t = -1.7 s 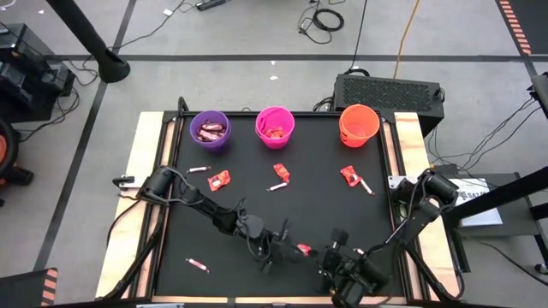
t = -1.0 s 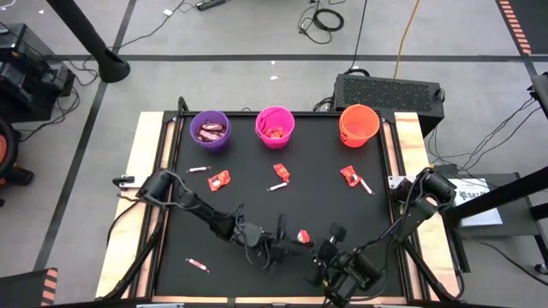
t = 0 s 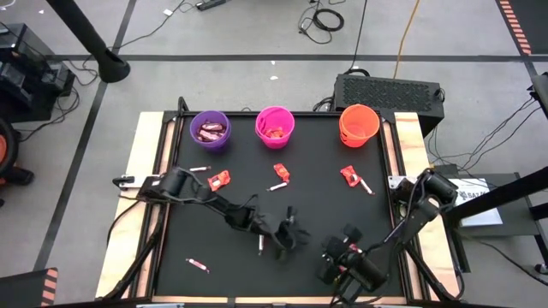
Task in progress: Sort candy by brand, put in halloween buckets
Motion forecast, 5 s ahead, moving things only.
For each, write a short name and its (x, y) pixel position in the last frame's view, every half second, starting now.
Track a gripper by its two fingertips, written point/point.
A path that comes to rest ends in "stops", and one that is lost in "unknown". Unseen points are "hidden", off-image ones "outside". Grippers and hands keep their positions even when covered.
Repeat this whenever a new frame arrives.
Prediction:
left gripper: (311, 234)/(306, 244) (330, 240)/(325, 252) (337, 244)/(332, 255) (341, 243)/(338, 255) (346, 242)/(344, 254) (347, 243)/(345, 254) (346, 245)/(342, 252) (340, 242)/(338, 246) (321, 222)/(318, 226) (302, 202)/(299, 206) (279, 176)/(276, 180)
right gripper: (322, 256)/(330, 240) (342, 265)/(349, 250) (349, 269)/(357, 254) (349, 269)/(357, 254) (349, 269)/(357, 254) (348, 268)/(356, 254) (344, 267)/(352, 252) (343, 267)/(351, 252) (338, 266)/(345, 248) (333, 264)/(338, 245) (328, 263)/(333, 241)

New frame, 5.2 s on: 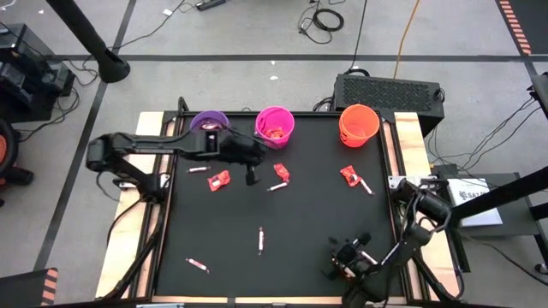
red candy packet: (340, 255) (341, 255) (342, 254) (325, 252) (322, 253) (322, 253) (322, 252) (323, 251) (320, 242) (305, 208) (289, 172)
left gripper: (264, 156)/(262, 161) (276, 222)/(271, 224) (300, 249)/(295, 258) (321, 238)/(317, 252) (320, 245)/(316, 258) (319, 252)/(314, 267) (325, 253)/(319, 265) (326, 253)/(321, 261) (323, 244)/(319, 249) (307, 208)/(302, 212) (292, 172)/(286, 175)
right gripper: (325, 261)/(331, 239) (336, 262)/(344, 246) (338, 260)/(344, 252) (325, 260)/(329, 255) (323, 260)/(327, 255) (323, 260)/(327, 255) (323, 260)/(327, 255) (322, 263)/(330, 255) (321, 265)/(331, 254) (320, 266)/(330, 250) (318, 263)/(327, 248)

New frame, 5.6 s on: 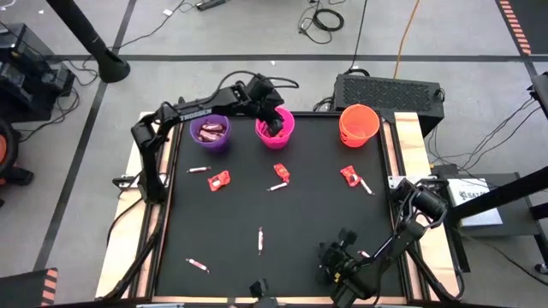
left gripper: (273, 127)/(267, 129) (279, 126)/(264, 129) (276, 147)/(264, 152) (280, 159)/(268, 164) (285, 170)/(272, 176) (287, 175)/(275, 181) (286, 175)/(278, 180) (287, 175)/(281, 180) (284, 154)/(279, 158) (277, 119)/(272, 121) (281, 116)/(269, 124)

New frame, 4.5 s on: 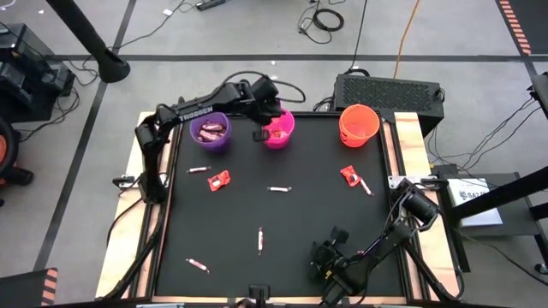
red candy packet: (219, 180) (219, 180) (219, 180) (219, 180) (219, 180) (219, 180) (223, 178) (226, 179) (228, 179) (239, 171) (260, 140)
left gripper: (277, 119)/(272, 121) (281, 116)/(269, 124) (272, 125)/(259, 135) (247, 152)/(237, 161) (225, 165)/(215, 175) (226, 168)/(216, 181) (231, 170)/(223, 183) (230, 173)/(225, 182) (231, 174)/(227, 180) (240, 167)/(236, 172) (260, 137)/(257, 143)
right gripper: (309, 258)/(315, 243) (308, 256)/(314, 242) (303, 255)/(308, 240) (291, 253)/(296, 238) (279, 238)/(283, 220) (275, 235)/(279, 217) (275, 235)/(278, 217) (275, 236)/(279, 218) (289, 236)/(293, 217) (299, 234)/(304, 215) (297, 227)/(304, 209)

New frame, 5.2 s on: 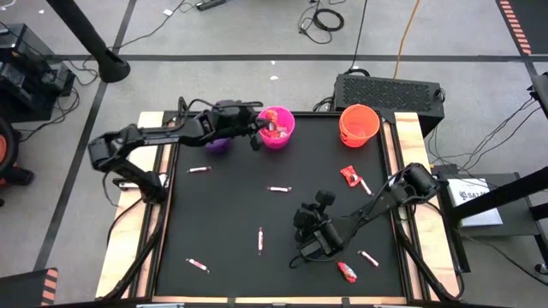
red candy packet: (270, 122) (272, 126) (275, 129) stops
red candy packet: (347, 272) (347, 272) (347, 272) (347, 272) hidden (347, 272) (347, 272) (347, 272) (348, 272) (340, 245) (318, 202)
left gripper: (270, 121)/(267, 126) (272, 123)/(269, 131) (273, 126)/(270, 136) (273, 154)/(269, 165) (283, 244)/(277, 255) (330, 264)/(324, 275) (337, 265)/(330, 275) (343, 266)/(337, 274) (349, 268)/(344, 273) (346, 244)/(340, 249) (324, 202)/(319, 206)
right gripper: (295, 223)/(303, 204) (295, 227)/(302, 208) (295, 230)/(301, 212) (301, 245)/(307, 228) (321, 259)/(328, 243) (345, 275)/(353, 258) (348, 274)/(355, 256) (350, 273)/(357, 254) (353, 271)/(360, 252) (353, 271)/(360, 251) (347, 265)/(351, 245)

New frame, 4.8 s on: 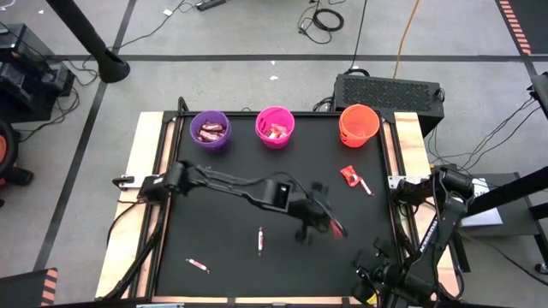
red candy packet: (336, 228) (291, 161) (272, 129) stops
red candy packet: (350, 175) (350, 175) (350, 175) (350, 175) (350, 175) (350, 175) (350, 175) (350, 175) (351, 176) (352, 177) (352, 188)
left gripper: (343, 230)/(338, 234) (296, 160)/(291, 164) (278, 127)/(268, 131) (286, 132)/(275, 138) (313, 163)/(303, 172) (343, 188)/(337, 199) (348, 171)/(345, 183) (348, 169)/(346, 180) (350, 171)/(347, 178) (351, 173)/(348, 178) (352, 185)/(349, 189)
right gripper: (354, 270)/(360, 251) (336, 257)/(338, 235) (331, 241)/(334, 217) (339, 242)/(342, 213) (345, 251)/(349, 218) (346, 253)/(350, 220) (345, 249)/(349, 215) (339, 243)/(345, 209) (335, 239)/(344, 205) (334, 240)/(342, 206) (333, 243)/(339, 209)

